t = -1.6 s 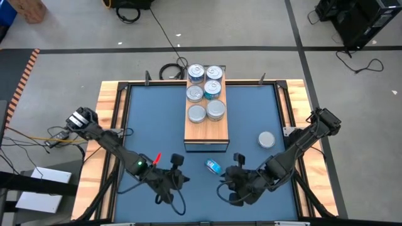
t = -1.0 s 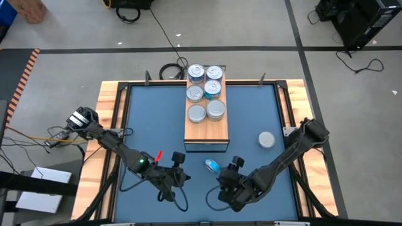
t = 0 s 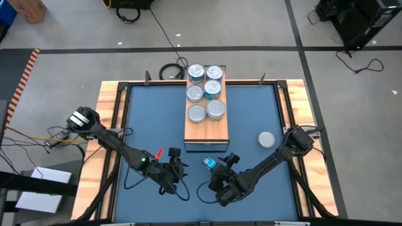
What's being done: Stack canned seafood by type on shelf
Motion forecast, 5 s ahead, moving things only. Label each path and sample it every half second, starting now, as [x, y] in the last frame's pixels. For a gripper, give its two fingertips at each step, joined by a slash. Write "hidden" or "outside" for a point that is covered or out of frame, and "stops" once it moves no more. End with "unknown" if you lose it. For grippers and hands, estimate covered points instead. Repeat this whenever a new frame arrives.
teal-labelled can: [210, 164] [208, 168] [207, 172] [205, 172] [202, 166] [198, 164] stops
robot's left gripper: [189, 166]/[188, 174] [192, 166]/[192, 174] [198, 166]/[196, 178] [192, 161]/[191, 173] [181, 166]/[178, 173] [183, 158]/[181, 165] [189, 157]/[188, 165] [195, 161]/[192, 168] [195, 165]/[192, 170] [194, 165]/[192, 168] [195, 161]/[193, 163]
robot's right gripper: [211, 169]/[218, 158] [212, 168]/[215, 163] [210, 175]/[211, 170] [210, 176]/[209, 171] [207, 168]/[205, 166] [202, 167]/[200, 167] [202, 167]/[200, 166] [201, 166]/[199, 165] [201, 166]/[199, 165] [201, 165]/[198, 164] [202, 163]/[199, 161]

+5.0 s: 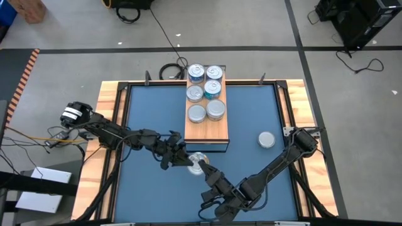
teal-labelled can: [198, 163] [197, 160] [196, 158] [196, 159] [196, 160] [194, 161] [191, 157] [190, 134] [190, 110] [191, 105] [193, 101]
robot's left gripper: [195, 161]/[193, 163] [195, 153]/[193, 156] [194, 151]/[192, 154] [193, 156]/[191, 160] [192, 158]/[190, 162] [191, 157]/[189, 160] [189, 156]/[186, 160] [187, 133]/[185, 136] [186, 108]/[186, 110] [187, 99]/[188, 101] [188, 95]/[189, 96]
robot's right gripper: [202, 163]/[199, 161] [202, 163]/[200, 161] [201, 161]/[199, 158] [200, 162]/[200, 158] [200, 163]/[200, 158] [200, 165]/[200, 160] [202, 161]/[202, 157] [201, 158]/[201, 156] [199, 165]/[199, 165] [213, 163]/[213, 163] [213, 165]/[213, 164]

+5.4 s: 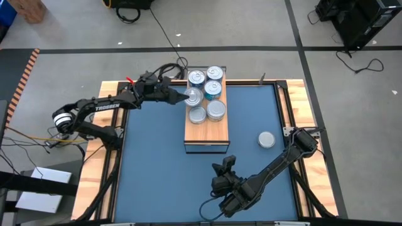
teal-labelled can: [193, 97] [182, 114] [176, 122] [172, 128] [169, 132] [173, 130] [175, 128] hidden hidden [178, 101] [190, 97]
silver can: [197, 115] [200, 122] stops
robot's left gripper: [188, 96]/[189, 97] [188, 93]/[190, 94] [184, 106]/[183, 110] [167, 127]/[168, 130] [166, 136]/[169, 144] [165, 127]/[172, 138] [168, 123]/[176, 134] [169, 125]/[173, 131] [163, 120]/[167, 125] [172, 98]/[175, 104] [185, 94]/[186, 99]

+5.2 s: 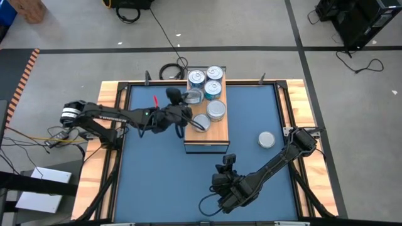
silver can: [201, 123] [201, 123] [201, 123] [201, 123] [202, 123] [202, 123] [202, 123] [200, 121] [196, 116] stops
robot's left gripper: [187, 94]/[189, 99] [190, 91]/[190, 96] [191, 91]/[192, 98] [193, 92]/[194, 99] [198, 94]/[199, 102] [198, 92]/[199, 99] [197, 120]/[197, 121] [196, 117]/[196, 117] [193, 110]/[193, 110] [195, 118]/[195, 118] [182, 112]/[182, 112]
robot's right gripper: [217, 166]/[217, 165] [217, 166]/[217, 165] [217, 166]/[217, 165] [217, 166]/[217, 166] [217, 166]/[217, 166] [218, 166]/[218, 166] [217, 166]/[217, 166] [218, 167]/[218, 166] [218, 167]/[218, 167] [222, 168]/[222, 168] [237, 143]/[237, 143]

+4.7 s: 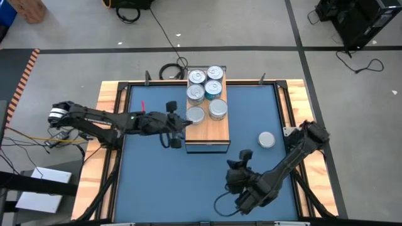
silver can: [266, 140] [266, 140] [266, 140] [266, 140] [266, 139] hidden hidden [247, 158] [247, 158] [246, 154] [245, 147]
robot's left gripper: [192, 122]/[192, 122] [180, 105]/[180, 105] [185, 116]/[185, 116] [185, 131]/[185, 131] [184, 133]/[184, 133] [184, 133]/[184, 133] [184, 133]/[184, 133] [182, 148]/[182, 148] [178, 157]/[178, 157] stops
robot's right gripper: [228, 162]/[228, 162] [241, 129]/[241, 129] [252, 144]/[252, 144] [260, 146]/[262, 142] [261, 144]/[263, 140] [260, 148]/[260, 148] [238, 165]/[238, 165] [240, 175]/[242, 170] [253, 162]/[254, 159] [253, 166]/[253, 166] [246, 163]/[247, 159]

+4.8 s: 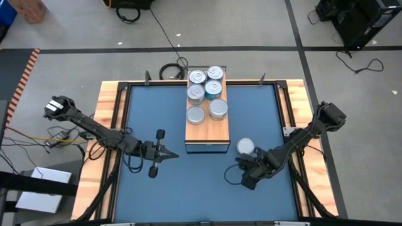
silver can: [245, 147] [245, 147] [245, 146] [242, 155] [226, 182] [219, 194] [217, 196] [208, 184] [207, 180] [207, 180] [204, 180]
robot's left gripper: [179, 157]/[179, 157] [179, 157]/[179, 157] [179, 157]/[179, 157] [179, 157]/[179, 157] [179, 157]/[179, 157] [179, 158]/[179, 158] [181, 176]/[181, 176] [181, 176]/[181, 176] [185, 181]/[185, 181] [195, 185]/[193, 188] [198, 182]/[195, 184]
robot's right gripper: [246, 171]/[247, 169] [246, 158]/[246, 151] [248, 155]/[248, 151] [244, 161]/[244, 161] [226, 178]/[226, 178] [226, 181]/[226, 180] [220, 195]/[220, 195] [209, 183]/[209, 183] [212, 178]/[212, 177] [220, 180]/[220, 179] [214, 182]/[214, 181]

